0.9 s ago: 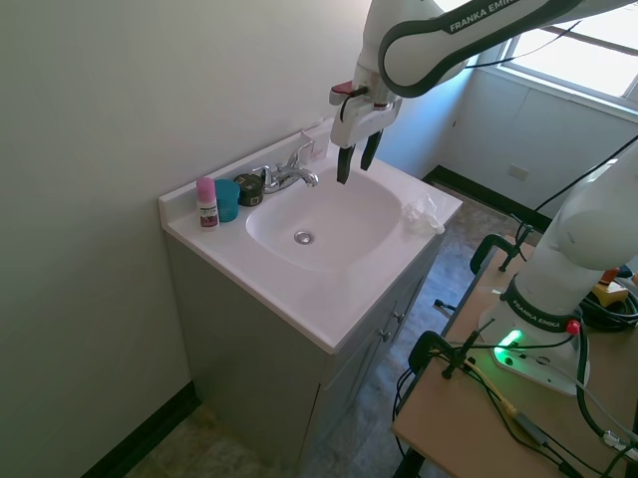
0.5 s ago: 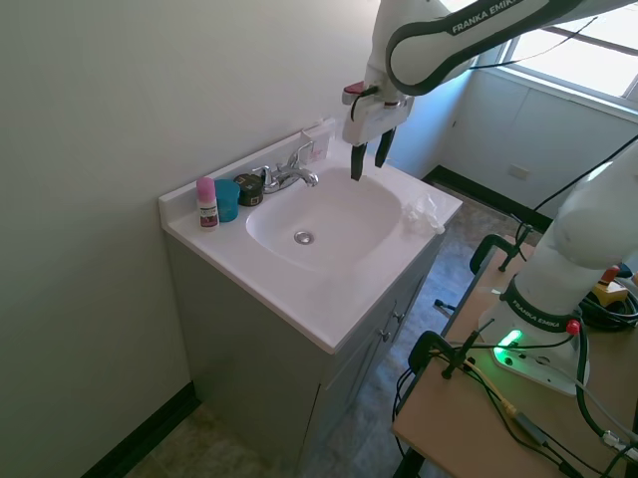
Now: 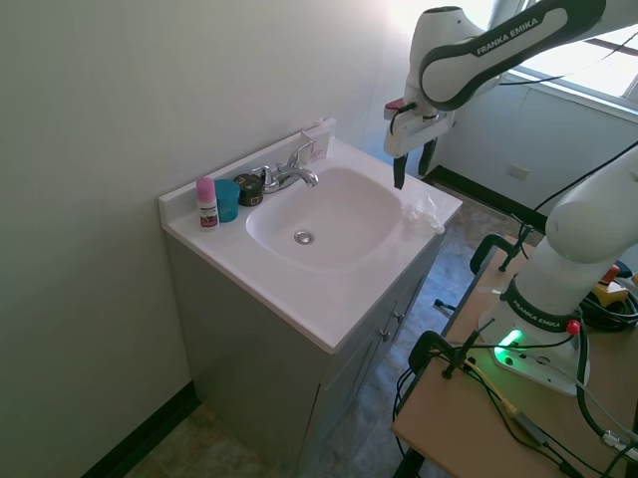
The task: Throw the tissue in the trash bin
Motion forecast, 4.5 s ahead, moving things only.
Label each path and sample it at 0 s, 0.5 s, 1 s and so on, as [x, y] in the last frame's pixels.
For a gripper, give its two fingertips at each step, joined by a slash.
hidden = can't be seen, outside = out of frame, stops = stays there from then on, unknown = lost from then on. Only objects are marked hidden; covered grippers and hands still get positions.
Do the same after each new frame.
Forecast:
crumpled white tissue: [423, 215] [423, 215] [424, 216] [423, 215] [419, 212] [413, 209] [420, 152] [422, 119] [409, 141] [404, 141]
robot gripper: [399, 188]/[422, 175] [410, 211]/[432, 197] [408, 218]/[429, 204] [408, 219]/[424, 207] [408, 214]/[419, 206] [408, 207]/[413, 203] [415, 149]/[420, 147] [417, 115]/[422, 115] [405, 137]/[409, 137] [398, 138]/[404, 138]

